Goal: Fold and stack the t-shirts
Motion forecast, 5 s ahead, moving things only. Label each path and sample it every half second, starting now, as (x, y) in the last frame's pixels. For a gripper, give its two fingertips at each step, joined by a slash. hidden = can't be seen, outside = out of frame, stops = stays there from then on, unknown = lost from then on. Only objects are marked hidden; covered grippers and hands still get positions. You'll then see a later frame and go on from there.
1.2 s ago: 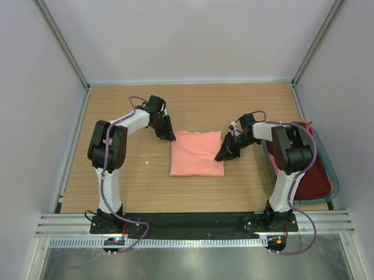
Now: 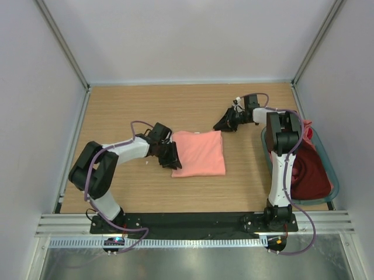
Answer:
folded pink t-shirt: (198, 153) (197, 154) (197, 154) (197, 154) (206, 146) (217, 136) (233, 122) (249, 110) (260, 103) (269, 97) (276, 94)
robot's left gripper: (177, 168)/(181, 167) (174, 154)/(184, 152) (166, 154)/(177, 152) (159, 161)/(170, 160) (157, 162)/(168, 160) (156, 166)/(166, 165) (152, 175)/(163, 173) (149, 178)/(160, 178) (150, 181)/(160, 181) (150, 184)/(160, 184) (150, 185)/(160, 185)
robot's right gripper: (214, 128)/(215, 129) (221, 122)/(230, 128) (214, 137)/(226, 142) (211, 138)/(220, 141) (211, 139)/(213, 139) (225, 125)/(225, 125) (250, 104)/(251, 103) (264, 96)/(265, 96) (277, 86)/(278, 85) (286, 81)/(286, 81) (284, 77)/(297, 74)

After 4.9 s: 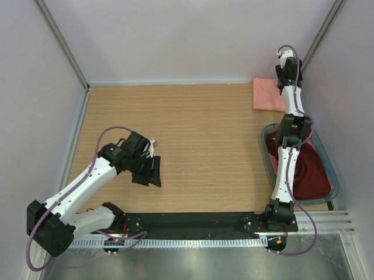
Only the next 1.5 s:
robot's left gripper: (150, 184)/(160, 185) (151, 182)/(162, 182) (157, 162)/(170, 161) (155, 174)/(168, 167)
robot's right gripper: (285, 78)/(296, 75) (271, 74)/(287, 72) (194, 130)/(212, 126) (220, 170)/(237, 174)

